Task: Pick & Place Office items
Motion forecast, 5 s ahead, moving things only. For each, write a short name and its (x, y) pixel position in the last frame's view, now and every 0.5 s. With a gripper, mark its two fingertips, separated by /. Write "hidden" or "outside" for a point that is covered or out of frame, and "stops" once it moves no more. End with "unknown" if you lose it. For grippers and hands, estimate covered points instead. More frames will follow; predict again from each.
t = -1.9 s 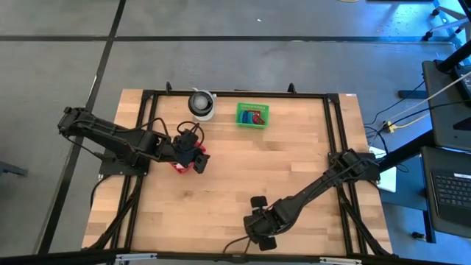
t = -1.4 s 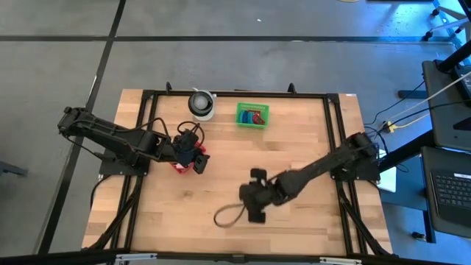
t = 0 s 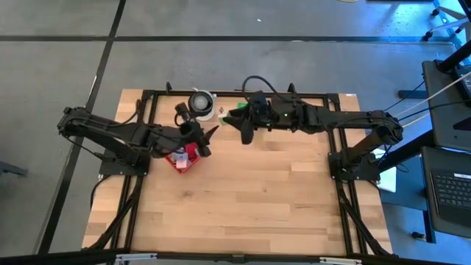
small light green roll: (224, 118) (224, 114) (225, 109) (225, 113) (224, 115) (224, 114) (224, 112) (224, 110) (212, 126) hidden hidden
robot's left gripper: (211, 112)/(218, 125) (219, 111)/(225, 127) (225, 113)/(231, 128) (219, 108)/(227, 123) (220, 110)/(228, 125) (221, 111)/(226, 121) (221, 109)/(226, 118) (219, 108)/(225, 117) (212, 120)/(216, 128) (194, 142)/(197, 150) (191, 148)/(192, 156)
robot's right gripper: (223, 119)/(227, 114) (224, 113)/(227, 108) (223, 113)/(227, 108) (223, 116)/(226, 110) (222, 115)/(225, 110) (222, 115)/(225, 110) (223, 113)/(225, 107) (233, 110)/(237, 101) (266, 91)/(277, 81) (270, 93)/(283, 83) (271, 93)/(284, 83)

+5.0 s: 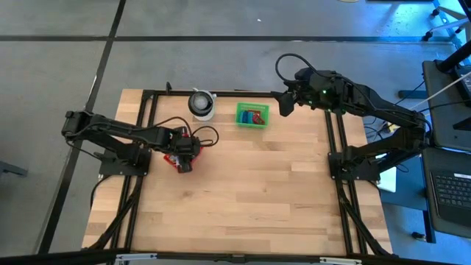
robot's left gripper: (191, 148)/(192, 156) (191, 146)/(193, 157) (202, 140)/(202, 151) (213, 135)/(214, 146) (186, 118)/(189, 130) (164, 111)/(167, 121) (157, 112)/(158, 122) (157, 113)/(158, 123) (170, 117)/(171, 126) (174, 117)/(177, 123) (179, 120)/(183, 127)
robot's right gripper: (271, 93)/(284, 83) (271, 93)/(284, 83) (271, 95)/(284, 82) (268, 109)/(276, 95) (274, 117)/(282, 102) (279, 124)/(286, 113) (285, 126)/(287, 117) (285, 131)/(288, 124) (285, 131)/(290, 125) (283, 140)/(288, 135) (285, 138)/(291, 133)

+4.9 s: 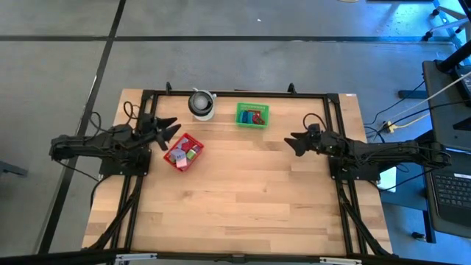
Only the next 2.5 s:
robot's left gripper: (177, 119)/(181, 125) (180, 122)/(184, 128) (184, 127)/(187, 135) stops

